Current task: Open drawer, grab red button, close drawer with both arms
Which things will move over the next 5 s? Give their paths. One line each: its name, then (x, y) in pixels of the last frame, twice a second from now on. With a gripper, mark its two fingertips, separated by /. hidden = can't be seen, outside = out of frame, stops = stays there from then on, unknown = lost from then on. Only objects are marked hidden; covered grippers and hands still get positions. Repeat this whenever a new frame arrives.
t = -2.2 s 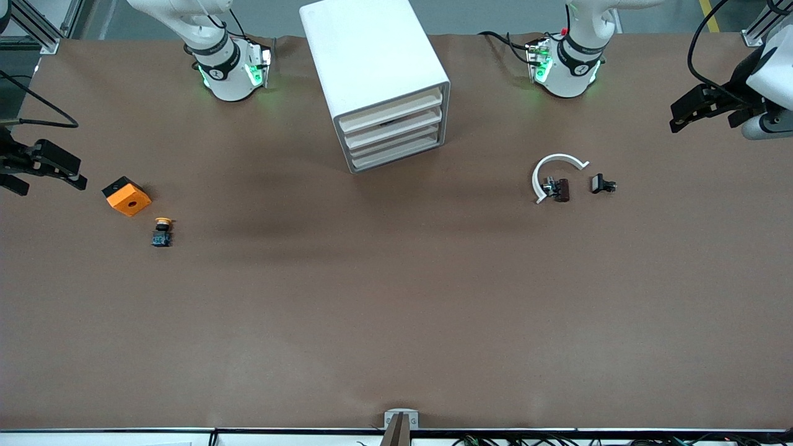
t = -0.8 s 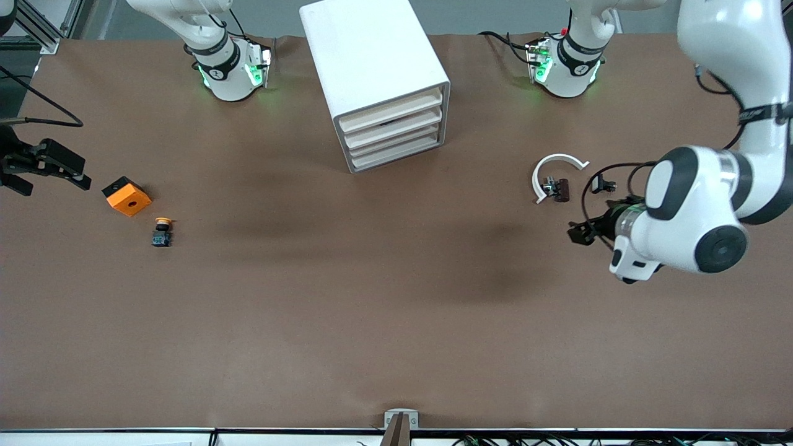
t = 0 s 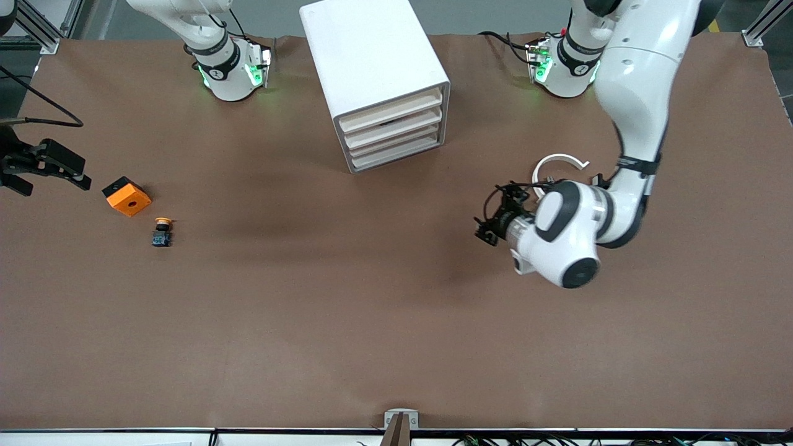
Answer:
white drawer: (378, 81) (378, 81) (378, 81) (378, 81) (378, 81) (378, 82) (380, 86) (389, 115) (396, 138) (399, 146) (399, 146)
robot's left gripper: (477, 218)/(497, 188) (441, 191)/(448, 160) (424, 150)/(423, 124) (421, 133)/(419, 108) (417, 125)/(416, 107) (408, 124)/(408, 114) (408, 124)/(408, 121) (423, 152)/(423, 150) (425, 166)/(426, 163) (431, 202)/(438, 178) (487, 240)/(500, 201)
robot's right gripper: (34, 191)/(87, 185) (34, 191)/(87, 186) (34, 191)/(88, 186) (34, 191)/(88, 186) (35, 191)/(89, 185) (38, 191)/(91, 185) (39, 191)/(92, 185) (104, 182)/(155, 180) (211, 142)/(257, 152) (322, 127)/(359, 147) (376, 140)/(405, 164)

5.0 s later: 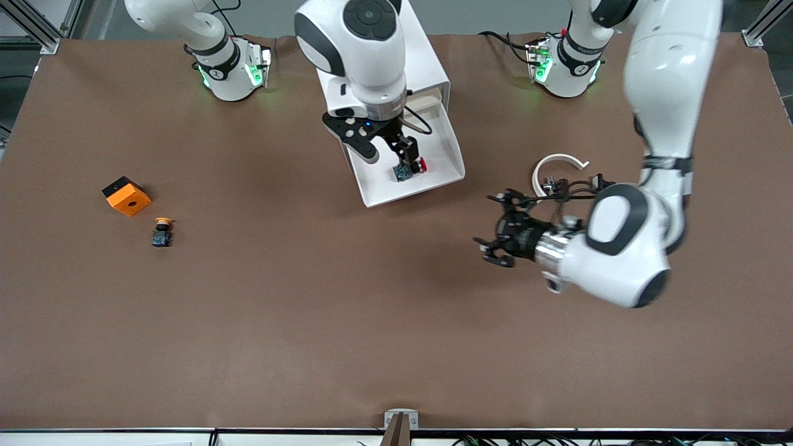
white drawer: (399, 146) (399, 146) (399, 146) (399, 146) (399, 146) (399, 146) (399, 146) (399, 146) (399, 146) (399, 145) (391, 124)
red push button: (409, 168) (409, 168) (409, 168) (409, 168) (409, 169) (404, 174) (344, 191) (252, 233) (209, 245) (174, 254) (186, 249)
robot's left gripper: (478, 238)/(491, 199) (555, 247)/(579, 213) (580, 228)/(621, 212) (582, 201)/(626, 193) (589, 194)/(633, 186) (589, 194)/(632, 186) (586, 196)/(629, 189) (524, 214)/(562, 205) (454, 222)/(487, 210) (422, 201)/(455, 192) (400, 179)/(433, 173)
robot's right gripper: (373, 139)/(402, 163) (388, 155)/(412, 181) (389, 159)/(410, 186) (391, 158)/(412, 185) (397, 168)/(406, 180) (393, 172)/(402, 185) (327, 188)/(341, 198) (241, 240)/(258, 242) (182, 277)/(199, 275) (162, 266)/(179, 265) (177, 261)/(192, 259)

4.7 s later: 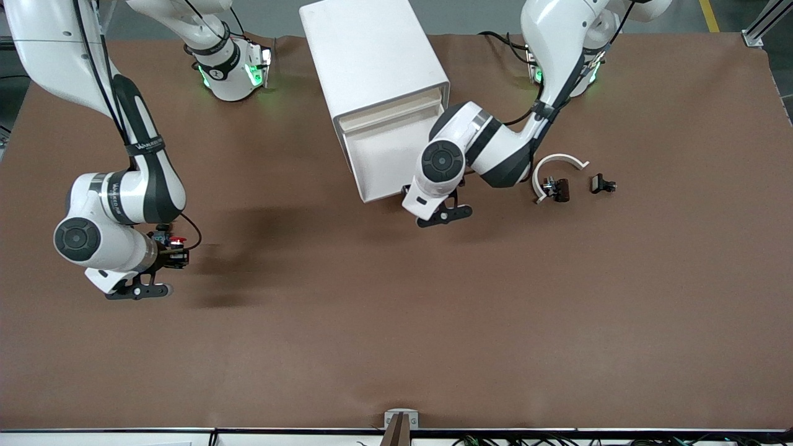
white drawer: (396, 141) (388, 114) (378, 81) stops
red push button: (176, 251) (191, 248) (192, 243) stops
robot's left gripper: (414, 194)/(447, 186) (393, 169)/(425, 163) (379, 145)/(411, 138) (377, 140)/(408, 133) (414, 204)/(446, 189) (517, 252)/(552, 231) (615, 221)/(659, 205) (670, 164)/(721, 156) (666, 146)/(716, 140) (665, 141)/(715, 135) (653, 138)/(704, 134)
robot's right gripper: (166, 263)/(182, 262) (182, 258)/(197, 257) (182, 252)/(196, 251) (181, 250)/(195, 248) (165, 253)/(199, 249) (149, 235)/(189, 230) (113, 226)/(160, 219) (61, 213)/(112, 210) (58, 201)/(108, 199) stops

